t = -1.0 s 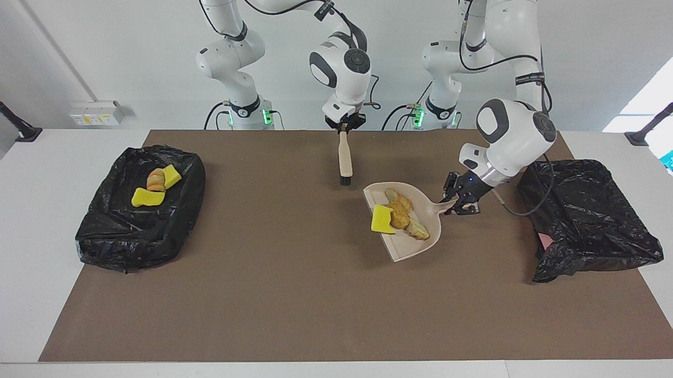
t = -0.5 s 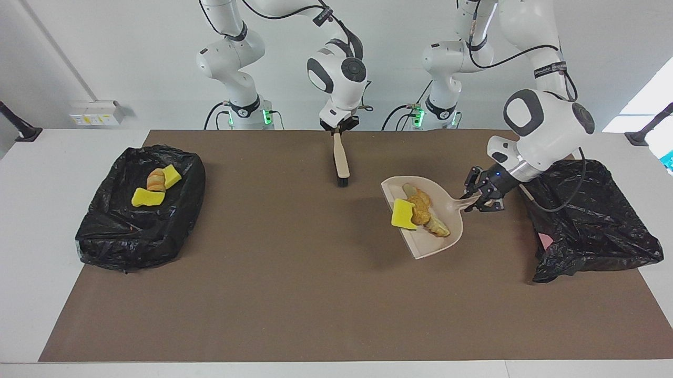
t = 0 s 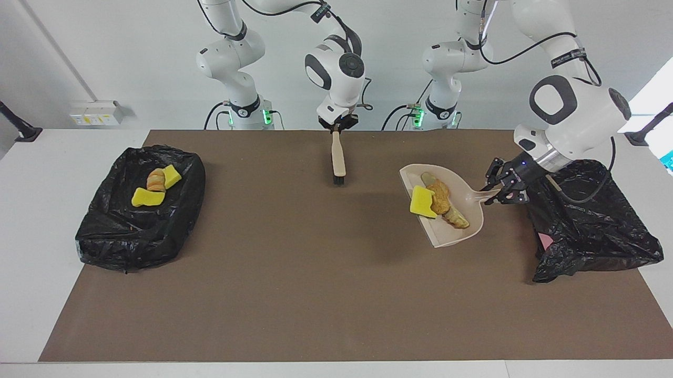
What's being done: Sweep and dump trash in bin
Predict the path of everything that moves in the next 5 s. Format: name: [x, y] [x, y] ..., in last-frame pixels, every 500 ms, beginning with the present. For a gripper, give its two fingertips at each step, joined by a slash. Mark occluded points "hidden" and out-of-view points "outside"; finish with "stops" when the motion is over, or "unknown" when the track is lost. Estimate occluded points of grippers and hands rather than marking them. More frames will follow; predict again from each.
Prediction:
beige dustpan: [444, 204] [494, 197] [552, 184] [602, 179] [625, 185] [633, 184] [630, 181] [586, 205] [540, 217] [477, 219] [406, 228]
yellow sponge: [423, 202] [474, 195] [530, 184] [570, 183] [571, 194] [568, 197] [573, 195] hidden hidden [573, 195] [573, 195]
small croissant: [434, 184] [483, 178] [541, 167] [591, 163] [605, 174] [581, 193] [585, 194] hidden hidden [586, 194] [586, 194]
golden brown nugget: [439, 202] [489, 195] [547, 183] [592, 179] [595, 191] [564, 211] [561, 207] hidden hidden [560, 207] [560, 207]
pale bread slice: [455, 217] [507, 210] [568, 194] [618, 187] [625, 207] [585, 249] [582, 251] [582, 251] hidden [582, 251] [582, 251]
robot's left gripper: [482, 195]/[488, 204] [531, 186]/[537, 194] [595, 168]/[603, 176] [659, 154]/[667, 163] outside outside outside [626, 158]/[639, 165] [556, 169]/[569, 173] [468, 169]/[480, 169] [393, 182]/[403, 183]
robot's right gripper: [332, 133]/[339, 133] [329, 135]/[335, 135] [323, 135]/[343, 134] [309, 160]/[336, 159] [268, 180]/[298, 183] [235, 160]/[268, 165] [196, 144]/[231, 151] [139, 113]/[177, 118] [153, 115]/[189, 118] [153, 115]/[189, 118] [148, 119]/[186, 121]

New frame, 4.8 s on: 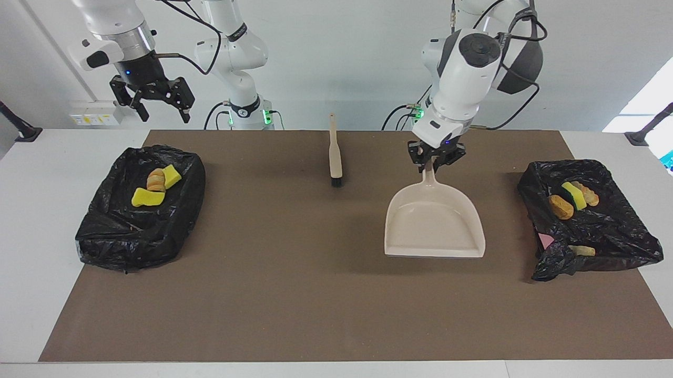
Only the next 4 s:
beige dustpan: [433, 217] [370, 241] [347, 248] stops
robot's left gripper: [421, 171]/[432, 172] [358, 202]/[367, 202] [338, 213]/[355, 213] [365, 216]/[395, 213] [434, 201]/[467, 201] [483, 166]/[518, 168] [502, 143]/[538, 146] [508, 136]/[545, 139] [509, 138]/[547, 143]

